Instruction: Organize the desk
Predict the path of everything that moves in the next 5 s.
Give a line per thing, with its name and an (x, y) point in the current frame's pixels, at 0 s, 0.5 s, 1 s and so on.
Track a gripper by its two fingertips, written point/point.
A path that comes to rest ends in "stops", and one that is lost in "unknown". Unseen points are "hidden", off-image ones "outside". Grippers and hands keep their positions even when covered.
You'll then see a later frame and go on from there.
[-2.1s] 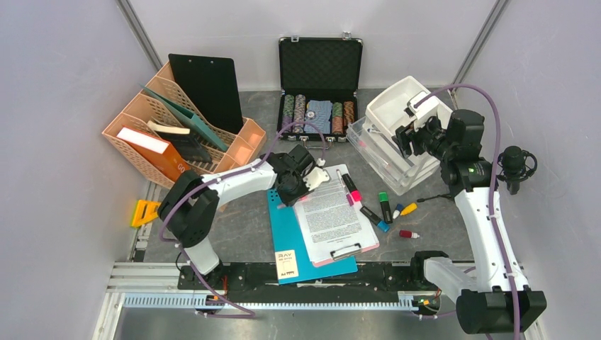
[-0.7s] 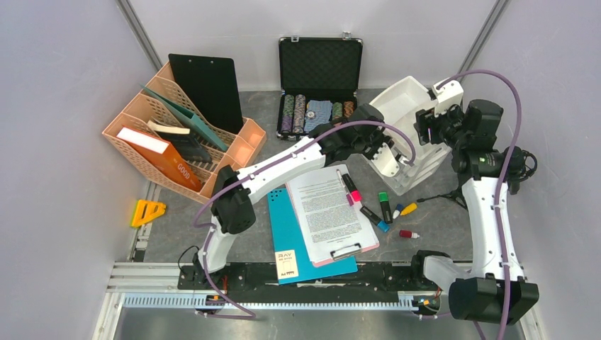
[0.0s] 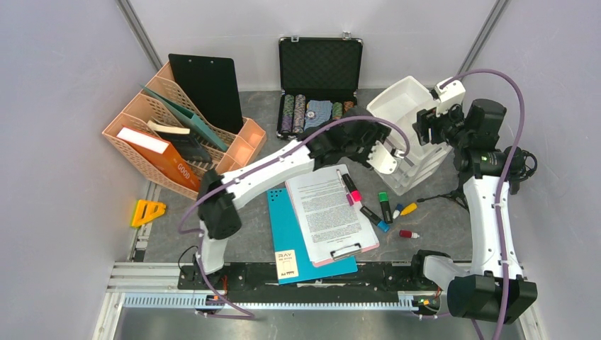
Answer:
white marker with magenta cap: (345, 188) (345, 188) (345, 188) (345, 188) (343, 187) (336, 188) (328, 189) (329, 189) (333, 189) (333, 189) hidden
robot's left gripper: (372, 122)/(363, 144) (332, 145)/(343, 168) (325, 174)/(347, 183) (326, 184)/(349, 189) (325, 184)/(348, 190) (322, 183)/(338, 190) (325, 187)/(327, 188) (319, 178)/(326, 183) (327, 185)/(337, 192) (329, 189)/(333, 191) (323, 188)/(324, 189)

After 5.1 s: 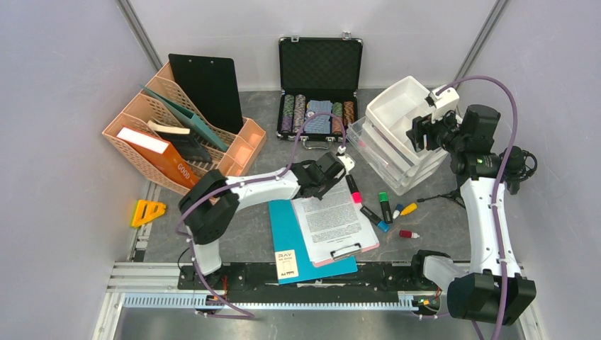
clear plastic drawer: (391, 150) (391, 150) (391, 150) (391, 150) (391, 150) (391, 150) (391, 150) (391, 150) (391, 150) (395, 147) (401, 141)
robot's left gripper: (319, 186)/(320, 186) (334, 153)/(335, 154) (367, 138)/(366, 139) (377, 138)/(375, 141) (386, 119)/(375, 139) (307, 94)/(318, 124) (265, 117)/(283, 139) (264, 121)/(283, 142) (262, 126)/(282, 147) (267, 132)/(285, 154) (301, 150)/(319, 162)
robot's right gripper: (408, 131)/(427, 121) (409, 127)/(428, 117) (409, 127)/(428, 117) (410, 129)/(429, 119) (411, 127)/(431, 115) (388, 143)/(402, 127) (352, 174)/(359, 157) (353, 175)/(361, 160) (360, 168)/(370, 154) (373, 155)/(385, 142) (370, 147)/(384, 132)

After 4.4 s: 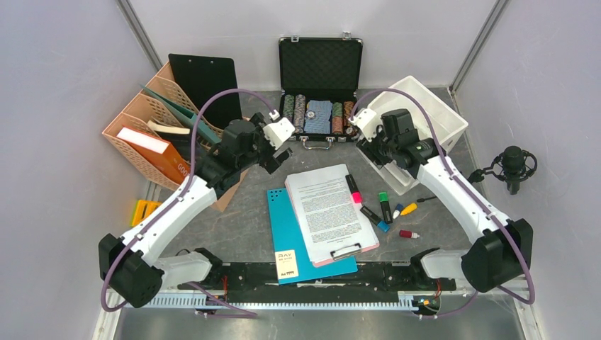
clear plastic drawer: (394, 147) (401, 141) (405, 137) stops
robot's left gripper: (265, 131)/(283, 153) (295, 150)/(313, 164) (350, 153)/(366, 151) (371, 156)/(385, 150) (377, 159)/(389, 153) (382, 157)/(392, 152) (382, 158)/(392, 154) (382, 159)/(392, 155) (385, 160)/(393, 157) (386, 159)/(394, 155) (390, 156)/(394, 151)
robot's right gripper: (373, 155)/(385, 142) (369, 150)/(382, 135) (398, 131)/(415, 119) (421, 129)/(435, 121) (420, 139)/(429, 132) (422, 141)/(427, 137) stops

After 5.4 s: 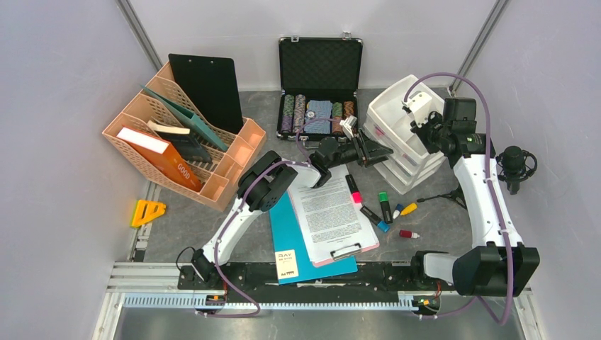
clear plastic drawer: (402, 154) (399, 155) (393, 157) (387, 159) stops
small red bottle: (408, 234) (408, 234) (408, 234) (408, 234) (408, 234) (408, 234) (408, 234) (408, 234) hidden hidden (398, 181)
robot's left gripper: (390, 156)/(393, 151) (387, 159)/(389, 154) (381, 163)/(383, 158) (373, 169)/(376, 164) (371, 166)/(374, 163) (353, 172)/(362, 172) (321, 173)/(337, 186) (300, 170)/(314, 190) (293, 168)/(306, 190) stops
robot's right gripper: (422, 139)/(425, 137) (421, 139)/(424, 137) (422, 138)/(424, 136) (422, 137)/(424, 135) (421, 135)/(424, 133) (418, 136)/(428, 128) (425, 133)/(445, 118) (414, 198)/(425, 179) (409, 246)/(410, 228) (407, 237)/(408, 228) (403, 203)/(403, 203)

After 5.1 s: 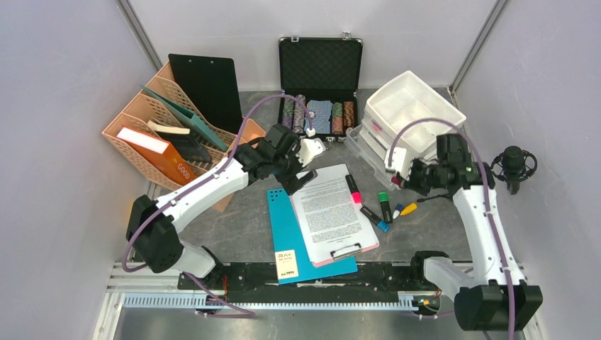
small red bottle: (398, 181) (385, 162) (381, 155) (386, 173) stops
small yellow bottle: (408, 209) (408, 209) (408, 209) (408, 209) hidden hidden hidden hidden hidden (380, 162) hidden
robot's right gripper: (400, 182)/(400, 182) (385, 159)/(385, 159) (388, 166)/(391, 162) (390, 160)/(399, 149) (404, 198)/(411, 183) (409, 220)/(412, 205) (411, 214)/(413, 200) (409, 214)/(409, 209) (409, 210)/(408, 205) (393, 169)/(395, 164) (382, 160)/(386, 152)

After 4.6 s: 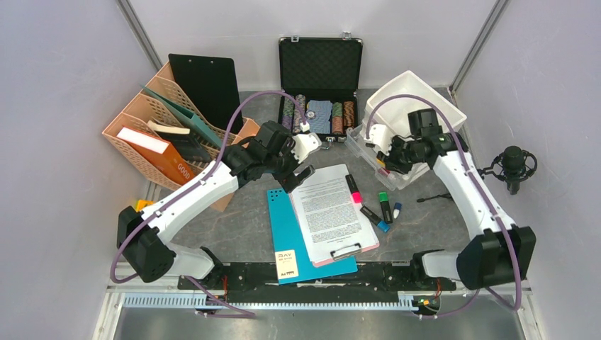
small blue and white bottle: (396, 210) (396, 210) (396, 210) (396, 210) hidden (396, 210) (396, 210) (396, 209) (397, 209) (400, 200) (403, 169)
robot's right gripper: (386, 167)/(388, 162) (381, 163)/(388, 150) (390, 184)/(397, 170) (398, 203)/(405, 191) (398, 214)/(404, 203) (397, 213)/(404, 202) (396, 208)/(404, 199) (395, 208)/(403, 199) (398, 210)/(402, 206) (404, 207)/(405, 204) (406, 170)/(407, 167)

